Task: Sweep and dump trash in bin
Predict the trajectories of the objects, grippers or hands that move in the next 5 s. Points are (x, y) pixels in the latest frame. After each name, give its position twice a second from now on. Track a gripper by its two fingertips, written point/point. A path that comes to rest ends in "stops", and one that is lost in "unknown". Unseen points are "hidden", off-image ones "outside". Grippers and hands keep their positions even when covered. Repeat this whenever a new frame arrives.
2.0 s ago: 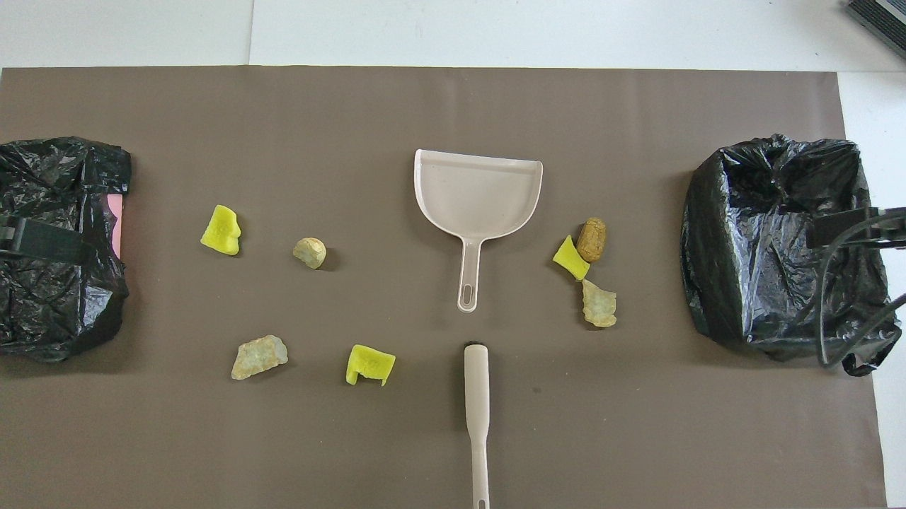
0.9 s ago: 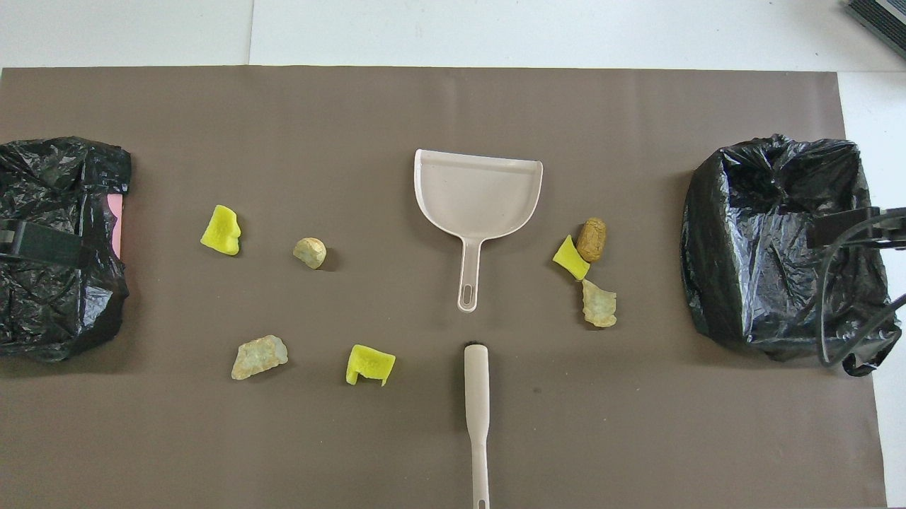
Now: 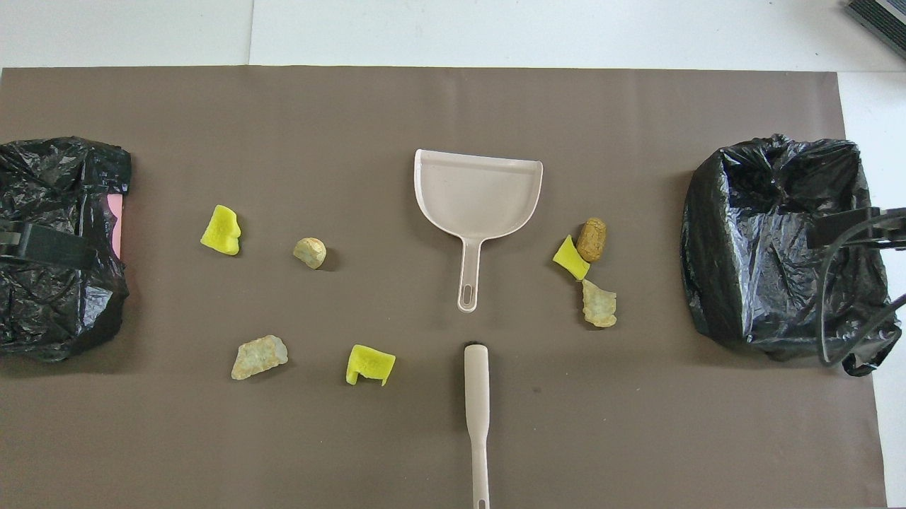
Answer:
beige hand brush: (477, 424) (477, 424) (477, 424) (477, 424) (477, 424) (477, 424) (477, 424) (481, 424) (476, 420) (366, 360) (238, 284)
robot's left gripper: (84, 259)/outside (161, 302)/(76, 284) (311, 371)/(233, 355) (426, 418)/(358, 407) (485, 460)/(424, 448) (499, 476)/(445, 465) (500, 480)/(451, 472) (484, 474)/(469, 472) (432, 460)/(416, 461) (322, 370)/(305, 374) (222, 305)/(204, 307)
robot's right gripper: (895, 239)/(814, 238) (895, 239)/(814, 238) (898, 243)/(817, 241) (899, 243)/(817, 241) (895, 245)/(814, 244) (892, 249)/(812, 248) (891, 252)/(811, 251) (890, 253)/(810, 252) (889, 255)/(809, 253) (883, 261)/(804, 259) (762, 244)/(689, 241)

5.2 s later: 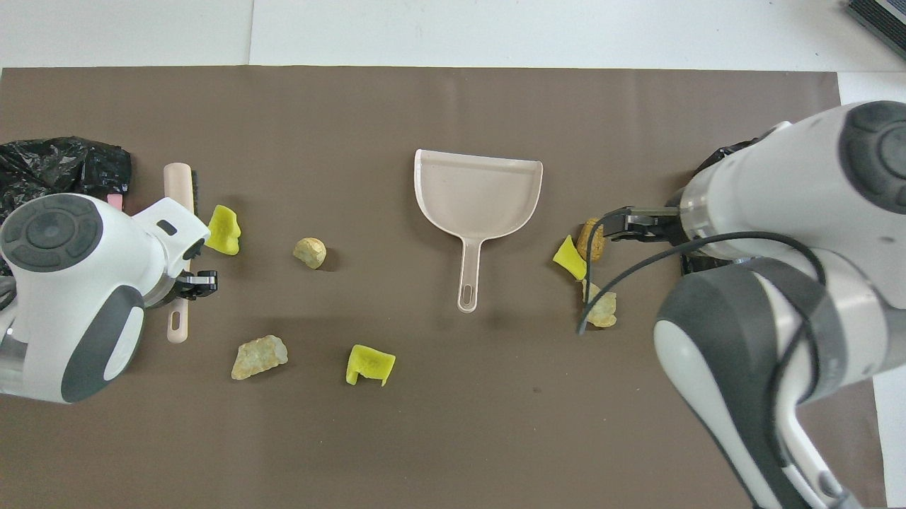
beige dustpan: (477, 206) (477, 206) (477, 206) (475, 207) (480, 214) (490, 223) (501, 262) (497, 298) (480, 320) (473, 325) (473, 325)
beige hand brush: (178, 247) (174, 245) (210, 255) (270, 283) (271, 312) (261, 337) (231, 365) (188, 394) (232, 414) (312, 400) (349, 387)
yellow sponge scrap: (221, 230) (221, 230) (251, 240) (310, 278) (324, 313) (328, 337) (330, 345) (330, 345) (330, 345) (345, 345) (390, 339)
small orange-striped pastry piece: (310, 253) (310, 253) (316, 253) (337, 262) (351, 283) (357, 305) (360, 312) (360, 312) (360, 312) (370, 311) (399, 301)
pale oblong bread piece: (259, 356) (259, 356) (259, 356) (259, 356) (259, 356) (259, 356) (259, 356) (259, 356) (261, 355) (322, 332) (362, 317)
notched yellow sponge scrap: (369, 365) (369, 365) (369, 365) (369, 365) (369, 365) (369, 365) (369, 365) (369, 365) (370, 365) (379, 368) (404, 375)
robot's left gripper: (188, 291)/(170, 293) (173, 283)/(156, 283) (222, 295)/(207, 292) (260, 326)/(247, 318) (258, 368)/(248, 357) (241, 381)/(229, 370) (221, 409)/(204, 406) (204, 433)/(186, 439) (263, 446)/(247, 455) (341, 434)/(327, 440) (395, 423)/(380, 426)
robot's right gripper: (680, 236)/(613, 232) (535, 241)/(480, 232) (490, 251)/(439, 245) (481, 255)/(451, 254) (489, 255)/(471, 260) (556, 243)/(545, 258) (565, 261)/(563, 280) (555, 285)/(556, 304) (534, 303)/(536, 322) stops

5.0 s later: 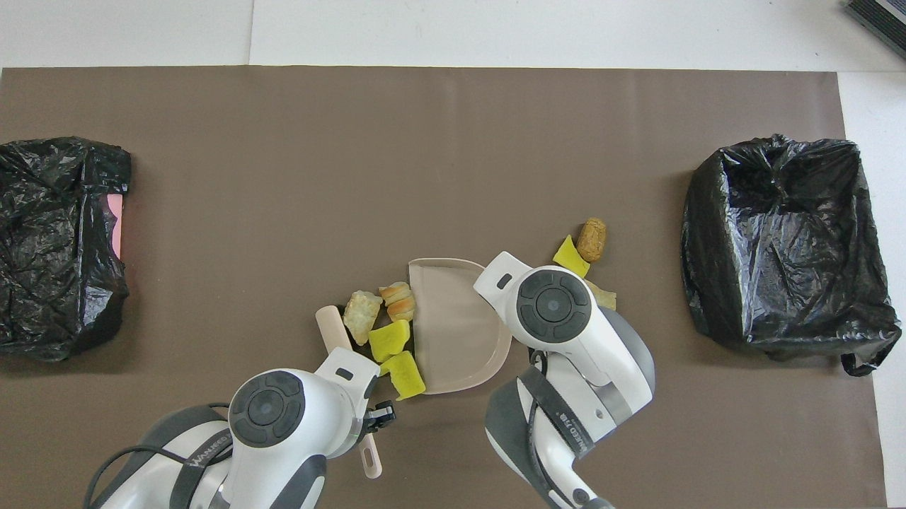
beige dustpan: (473, 325) (473, 325) (473, 325) (474, 324) (497, 308) (557, 278) (653, 251) (762, 239) (852, 227) (855, 221) (855, 218)
beige hand brush: (348, 387) (417, 383) (406, 376) (370, 370) (368, 377) (380, 399) (410, 439) (417, 455) (422, 468) stops
yellow sponge scrap: (389, 339) (476, 334) (476, 332) (474, 328) (495, 314) (556, 286) (655, 259) (769, 246) (862, 234) (867, 227) (871, 223)
small orange-striped pastry piece: (398, 301) (459, 290) (462, 289) (462, 287) (483, 272) (542, 243) (638, 213) (749, 199) (840, 187) stops
pale oblong bread piece: (361, 317) (439, 304) (439, 301) (431, 300) (451, 286) (509, 256) (604, 227) (715, 218) (806, 209) (811, 203) (813, 203)
notched yellow sponge scrap: (403, 375) (452, 362) (453, 360) (445, 358) (465, 345) (525, 317) (621, 292) (733, 281) (826, 271) (832, 265) (837, 262)
robot's left gripper: (394, 423)/(379, 426) (427, 425)/(411, 424) (406, 420)/(391, 419) (376, 412)/(360, 412) (377, 421)/(361, 423) (418, 483)/(402, 485) outside outside (447, 502)/(392, 501) (445, 379)/(389, 376) (396, 266)/(335, 259)
robot's right gripper: (529, 306)/(531, 324) (529, 306)/(531, 324) (529, 306)/(531, 324) (529, 306)/(531, 324) (573, 278)/(575, 297) (698, 235)/(700, 256) (846, 223)/(848, 244) outside outside outside outside

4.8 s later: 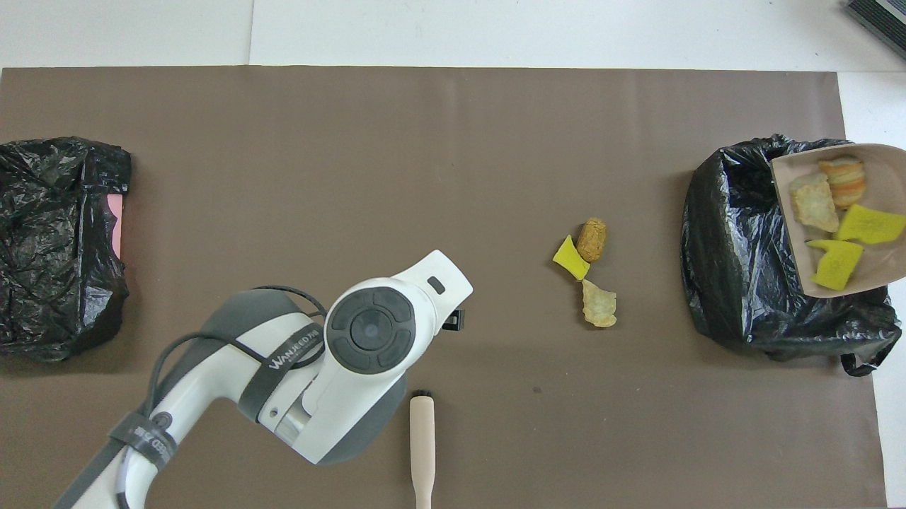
beige dustpan: (856, 219) (852, 216) (853, 216) (857, 213) (861, 208) (874, 201) (851, 233) (705, 228) (648, 218) (554, 199) (489, 176)
yellow sponge scrap: (872, 225) (871, 221) (819, 252) (797, 263) (797, 261) (794, 264) (794, 264) (794, 264) hidden hidden (794, 264)
small orange-striped pastry piece: (844, 181) (838, 178) (790, 204) (767, 214) (767, 212) (767, 212) (767, 212) (767, 212) hidden hidden (767, 212)
pale oblong bread piece: (814, 202) (811, 204) (770, 244) (750, 263) (750, 263) (750, 263) (750, 263) (750, 263) hidden hidden (750, 263)
notched yellow sponge scrap: (837, 263) (838, 260) (803, 288) (787, 301) stops
robot's left gripper: (439, 311)/(381, 307) (313, 244)/(245, 231) (149, 233)/(67, 212) (71, 237)/outside (60, 238)/outside (59, 252)/outside (60, 261)/outside (64, 263)/outside stops
robot's right gripper: outside outside outside outside outside outside outside (765, 241)/(756, 263) (629, 267)/(613, 281) (543, 251)/(525, 258) (476, 214)/(458, 214)

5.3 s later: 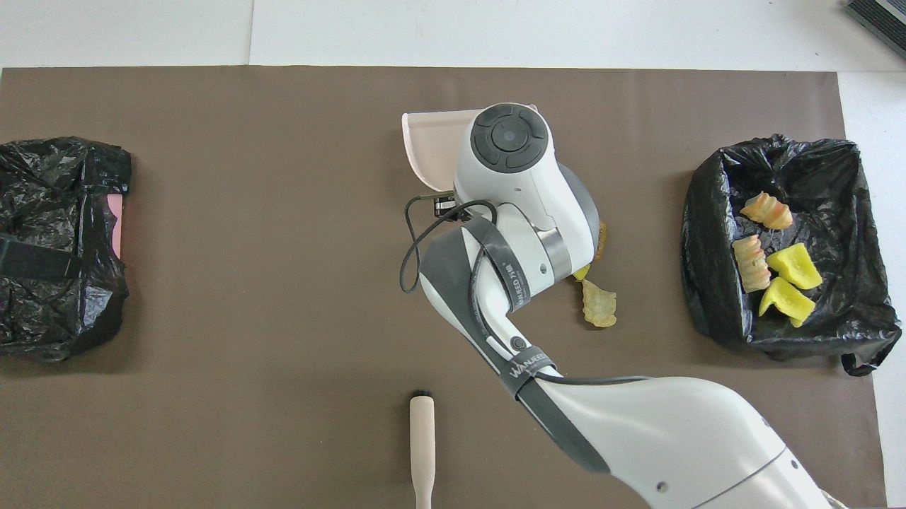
beige dustpan: (471, 161) (422, 173) (418, 175) (418, 177) (418, 177) (418, 177) (418, 177) (418, 177) (418, 175) (419, 174) (408, 180)
robot's left gripper: (70, 269)/outside (70, 271)/outside (60, 270)/outside (77, 247)/outside (215, 196)/(143, 181) (335, 200)/(272, 191) (410, 202)/(354, 200) (436, 224)/(384, 220) (427, 225)/(395, 223) (418, 226)/(401, 223) (367, 242)/(351, 232)
robot's right gripper: (439, 222)/(421, 221) (425, 222)/(407, 221) (428, 224)/(399, 222) (449, 242)/(393, 240) (468, 317)/(408, 320) (455, 434)/(396, 439) (457, 498)/(399, 501) outside outside outside outside

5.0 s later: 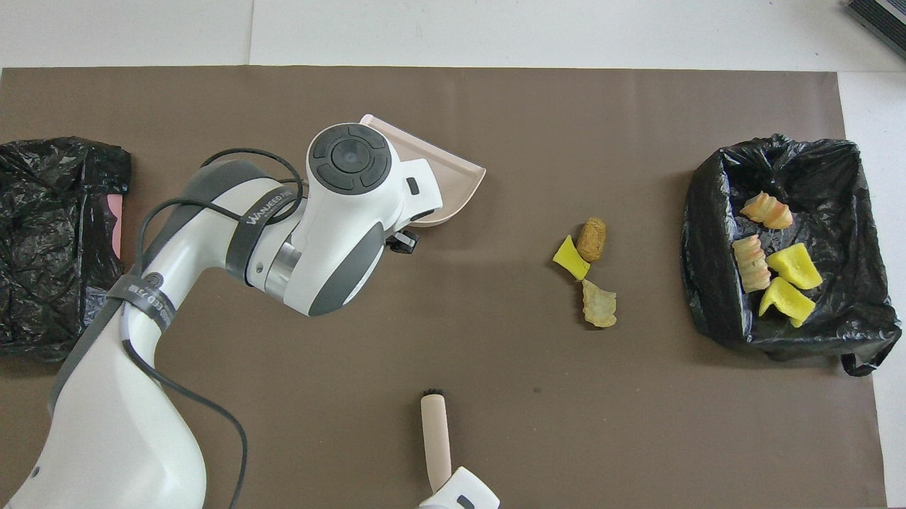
beige dustpan: (408, 180) (410, 201) (420, 229) (437, 253) (447, 275) (444, 281) (442, 284) (439, 286) (437, 287) (430, 295) (422, 304)
beige hand brush: (439, 469) (492, 449) (572, 397) (627, 319) (646, 266) (622, 276) (571, 299) (509, 327) (500, 333) (551, 339) (587, 351)
small angular yellow scrap: (571, 257) (571, 257) (571, 257) (571, 257) (571, 257) (563, 265) (515, 292) (435, 327) (432, 328) (421, 334) (409, 341)
brown oval nugget: (592, 239) (592, 239) (592, 239) (592, 239) (592, 239) (583, 245) (534, 270) (456, 302) (447, 300) (440, 307) (430, 317)
pale crumpled food scrap: (599, 304) (599, 304) (599, 304) (599, 304) (599, 304) (594, 307) (562, 325) (511, 352) hidden (514, 353) (517, 355)
robot's left gripper: (367, 242)/(352, 232) (354, 247)/(344, 232) (364, 265)/(359, 248) (383, 287)/(380, 270) (381, 293)/(378, 276) (376, 302)/(373, 284) (375, 303)/(372, 286) (371, 308)/(368, 291) (370, 308)/(367, 291) (355, 300)/(355, 282) (350, 318)/(351, 300)
robot's right gripper: outside (534, 492)/(517, 495) (634, 391)/(618, 396) (661, 300)/(646, 304) (662, 278)/(648, 283) (639, 299)/(625, 303) (585, 322)/(572, 327) (519, 359)/(505, 362) (533, 365)/(519, 368) (576, 387)/(559, 390) (604, 410)/(588, 410)

